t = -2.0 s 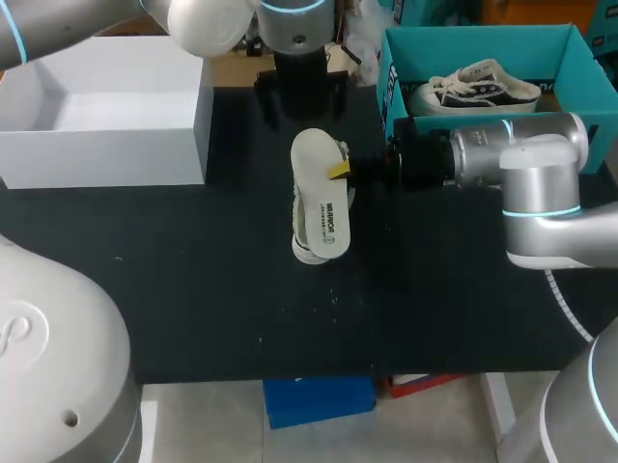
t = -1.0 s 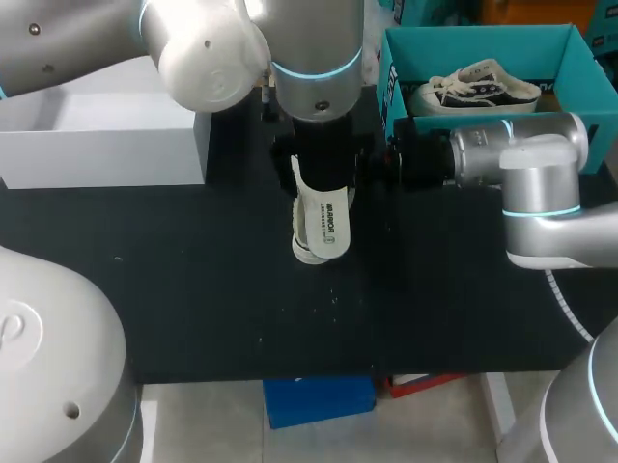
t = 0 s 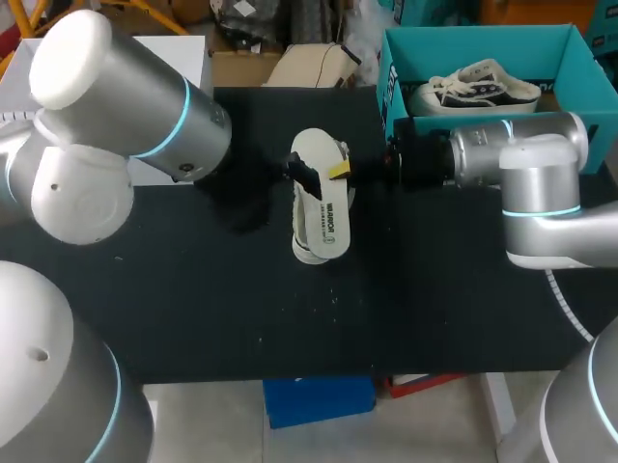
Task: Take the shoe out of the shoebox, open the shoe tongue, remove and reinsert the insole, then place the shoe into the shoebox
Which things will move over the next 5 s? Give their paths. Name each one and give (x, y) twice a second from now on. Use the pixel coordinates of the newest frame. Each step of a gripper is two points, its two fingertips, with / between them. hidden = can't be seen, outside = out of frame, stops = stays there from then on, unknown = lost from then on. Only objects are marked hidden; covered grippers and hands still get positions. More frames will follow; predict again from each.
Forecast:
white insole: (322, 193) (322, 193) (322, 193) (322, 193) (322, 193) (322, 193) (322, 193) (322, 193) (322, 193) (322, 195) (313, 203)
robot's left gripper: (320, 197)/(273, 219) (311, 194)/(274, 219) (297, 201)/(271, 229) (289, 200)/(279, 227) (282, 195)/(284, 226) (292, 183)/(294, 213) (312, 183)/(313, 199) (324, 184)/(325, 192) (327, 188)/(328, 193) (327, 191)/(327, 193) (320, 197)/(320, 199)
robot's right gripper: (327, 175)/(327, 177) (327, 175)/(327, 177) (327, 175)/(327, 177) (327, 175)/(327, 177) (327, 175)/(327, 177) (327, 175)/(327, 177) (327, 175)/(327, 177) (327, 175)/(327, 177) (327, 175)/(327, 177) (326, 175)/(327, 176) (345, 163)/(348, 186)

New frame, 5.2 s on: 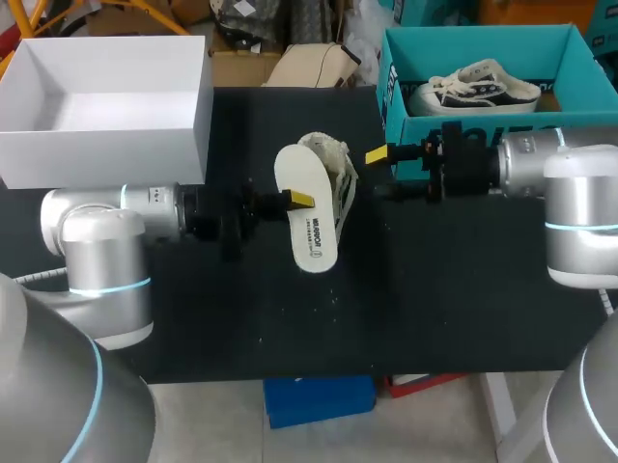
white insole: (308, 207) (289, 231) (281, 245) (276, 251) (272, 257) (275, 259) (276, 264) (274, 264) (261, 251) (265, 241) (276, 237)
robot's left gripper: (313, 204)/(313, 206) (293, 229)/(293, 231) (288, 241)/(287, 243) (275, 250)/(274, 252) (278, 255)/(277, 258) (281, 257)/(280, 259) (282, 262)/(281, 264) (280, 261)/(279, 263) (272, 248)/(271, 251) (275, 236)/(273, 239) (284, 240)/(281, 242)
robot's right gripper: (365, 161)/(370, 190) (400, 166)/(416, 195) (406, 169)/(428, 199) (431, 192)/(459, 219) (455, 207)/(483, 230) (466, 225)/(503, 231) (469, 231)/(505, 237) stops

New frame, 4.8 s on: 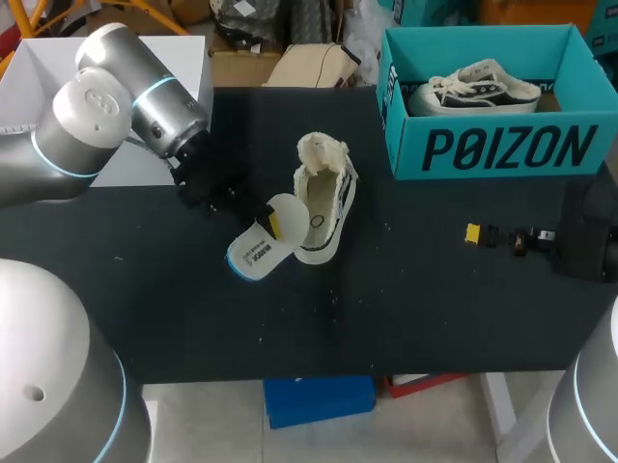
white insole: (270, 236) (284, 239) (295, 231) (304, 222) (312, 214) (310, 221) (311, 221) (313, 220) (315, 215) (319, 205) (320, 201)
robot's left gripper: (279, 238)/(277, 240) (291, 241)/(288, 243) (300, 233)/(298, 235) (310, 225)/(308, 227) (319, 218)/(316, 220) (329, 215)/(300, 233) (307, 229)/(294, 238) (305, 231)/(303, 233) (305, 229)/(303, 230) (310, 217)/(308, 218) (320, 205)/(309, 212)

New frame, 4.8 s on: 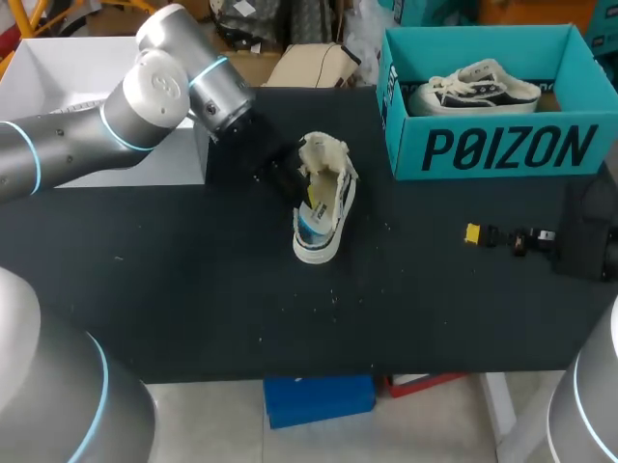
robot's left gripper: (314, 208)/(312, 209) (320, 208)/(294, 227) (306, 225)/(295, 232) (304, 226)/(303, 226) (310, 218)/(309, 219) (328, 218)/(312, 229) (314, 196)/(279, 217) (308, 214)/(301, 216) (310, 226)/(310, 226) (319, 235)/(319, 235) (324, 221)/(324, 221)

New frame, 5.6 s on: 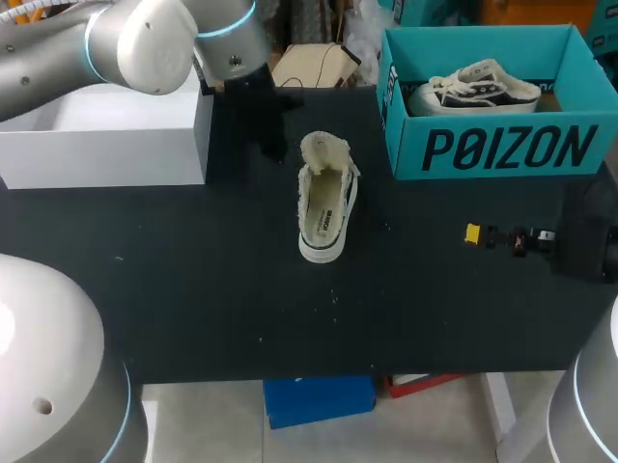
robot's left gripper: (283, 160)/(283, 160) (273, 137)/(273, 137) (300, 121)/(300, 121) (333, 136)/(333, 136) (329, 169)/(329, 169) (332, 177)/(332, 177) (314, 148)/(314, 148) (296, 148)/(296, 148) (316, 162)/(316, 162) (320, 181)/(320, 181) (318, 163)/(303, 166)

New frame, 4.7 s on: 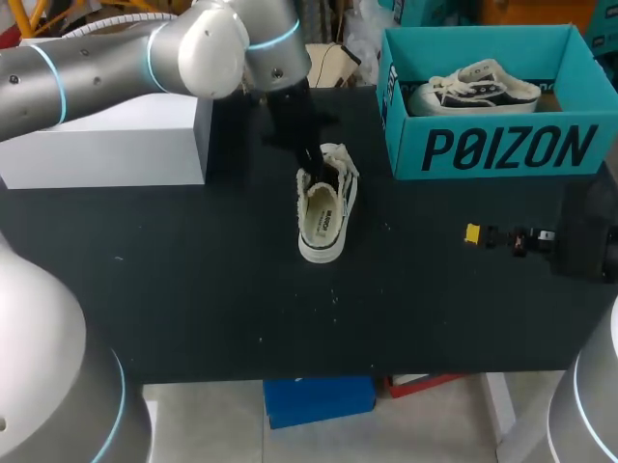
white insole: (325, 203) (325, 203) (325, 203) (325, 203) (325, 203) (325, 203) (322, 195) (317, 182) (311, 170) (274, 135) (237, 99)
black and white canvas shoe: (326, 202) (326, 202) (326, 202) (326, 202) (326, 202) (326, 202) (323, 194) (317, 180) (311, 167) (274, 130) (237, 94)
robot's left gripper: (320, 176)/(320, 176) (308, 163)/(287, 167) (308, 174)/(285, 178) (308, 187)/(286, 188) (306, 191)/(288, 191) (307, 194)/(299, 194) (310, 183)/(309, 183) (298, 160)/(297, 160) (293, 158)/(292, 158) (276, 125)/(275, 125) (223, 95)/(222, 96)

